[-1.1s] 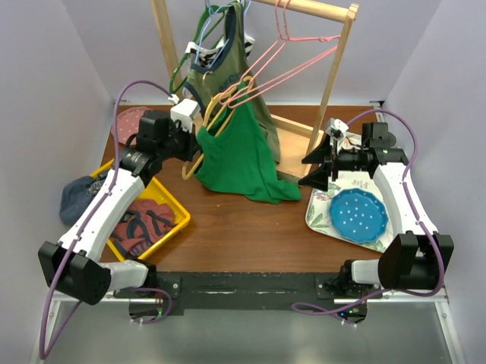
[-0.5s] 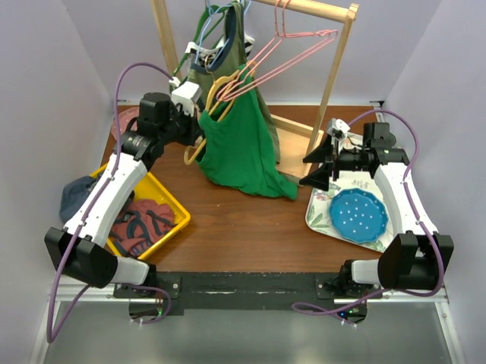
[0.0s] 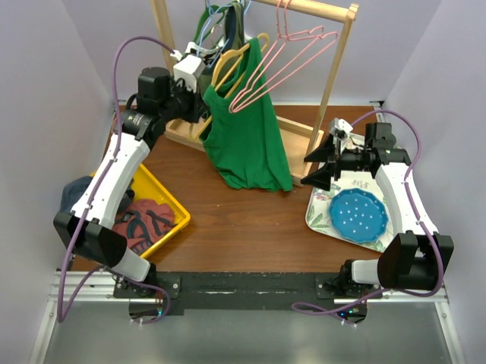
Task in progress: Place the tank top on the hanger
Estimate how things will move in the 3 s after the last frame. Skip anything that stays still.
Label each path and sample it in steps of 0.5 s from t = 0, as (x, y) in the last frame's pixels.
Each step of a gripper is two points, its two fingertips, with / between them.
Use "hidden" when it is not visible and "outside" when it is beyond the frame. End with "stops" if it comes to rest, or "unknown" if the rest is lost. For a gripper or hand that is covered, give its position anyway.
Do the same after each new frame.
green tank top: (246, 125) (251, 101) (254, 93) (249, 98) (245, 102) stops
yellow hanger: (229, 80) (238, 52) (244, 42) (237, 46) (230, 48) stops
robot's left gripper: (207, 106)/(207, 106) (220, 76)/(220, 76) (230, 63)/(230, 63) (214, 57)/(231, 61) (155, 114)/(185, 125) (126, 176)/(157, 177) (123, 182)/(154, 181)
robot's right gripper: (301, 180)/(304, 160) (301, 180)/(305, 160) (302, 180)/(305, 159) (303, 182)/(306, 161) (315, 171)/(327, 150) (326, 153)/(348, 140) (332, 144)/(358, 134)

